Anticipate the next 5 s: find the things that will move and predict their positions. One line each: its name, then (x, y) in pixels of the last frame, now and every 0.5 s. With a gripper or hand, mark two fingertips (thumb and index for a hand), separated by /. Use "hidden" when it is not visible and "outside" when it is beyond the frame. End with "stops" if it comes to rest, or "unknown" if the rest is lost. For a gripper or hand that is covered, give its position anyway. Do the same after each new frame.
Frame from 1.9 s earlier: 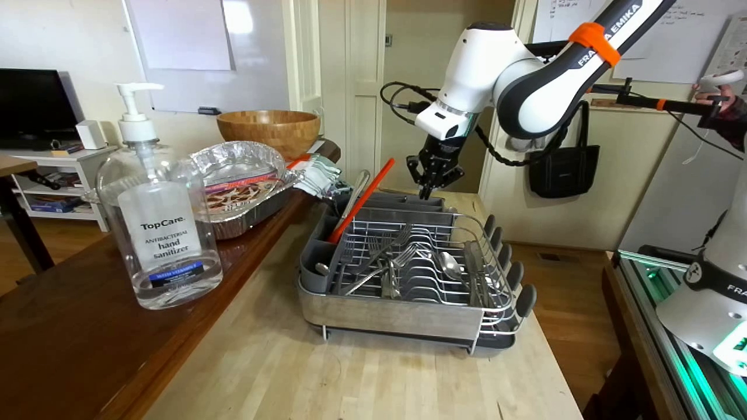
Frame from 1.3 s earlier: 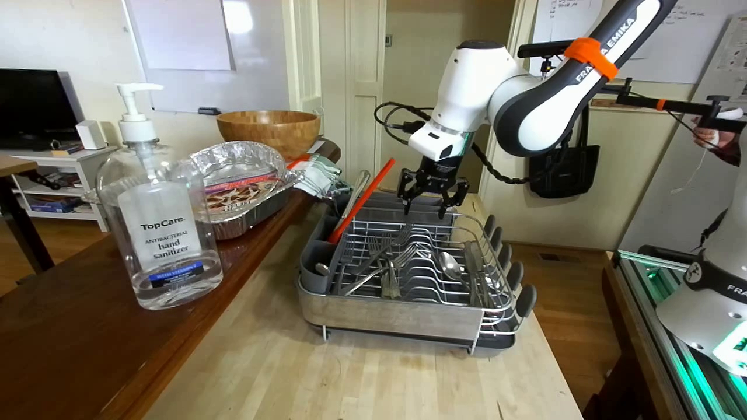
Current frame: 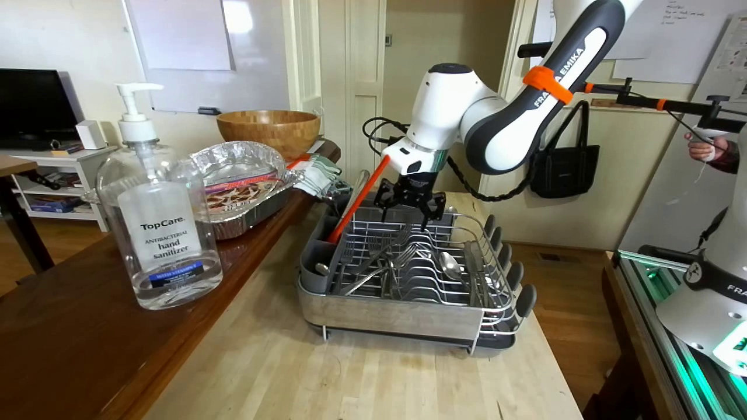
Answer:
silver fork: (381, 249) (381, 249) (381, 249) (378, 250) (375, 248) (375, 232) (374, 219) (383, 210) (407, 194) (417, 190) (417, 195)
silver fork: (391, 268) (391, 268) (391, 268) (388, 269) (385, 267) (383, 251) (385, 237) (402, 223) (432, 196) (446, 189) (448, 194)
human hand holding controller: (707, 139)/(690, 147) (711, 144)/(694, 153) (713, 150)/(697, 160) (712, 145)/(696, 154) (722, 125)/(705, 133) (736, 100)/(718, 110) (722, 94)/(704, 103) (695, 92)/(679, 99) (667, 95)/(652, 104) (661, 108)/(648, 117) (670, 127)/(657, 135)
gripper: (384, 221)/(420, 229) (378, 225)/(412, 234) (376, 231)/(407, 239) (377, 243)/(399, 248) (380, 244)/(391, 247) (383, 218)/(394, 221) (380, 207)/(391, 210) (387, 196)/(397, 199) (412, 172)/(422, 174) (425, 172)/(434, 172) (422, 178)/(431, 177)

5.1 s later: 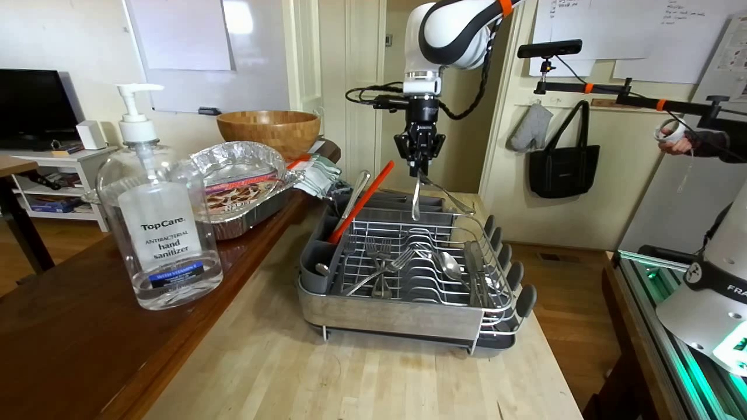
silver fork: (417, 196) (415, 187) (418, 179) (409, 178) (407, 178) (407, 179) (414, 183) (421, 184) (428, 184) (430, 187) hidden
silver fork: (448, 195) (443, 183) (444, 176) (434, 172) (433, 173) (435, 174) (440, 178) (448, 178) (455, 178) (455, 180) hidden
human hand holding controller: (672, 132)/(659, 140) (649, 137)/(638, 149) (679, 142)/(665, 153) (688, 143)/(673, 155) (683, 139)/(669, 149) (678, 133)/(665, 143) (696, 140)/(682, 150) outside outside (727, 178)/(715, 187) outside
gripper: (415, 177)/(424, 176) (408, 170)/(416, 168) (414, 163)/(421, 160) (404, 160)/(410, 157) (399, 161)/(405, 158) (400, 162)/(405, 158) (404, 168)/(408, 164) (406, 170)/(410, 166) (418, 173)/(420, 168) (417, 175)/(419, 169) (410, 193)/(413, 187)

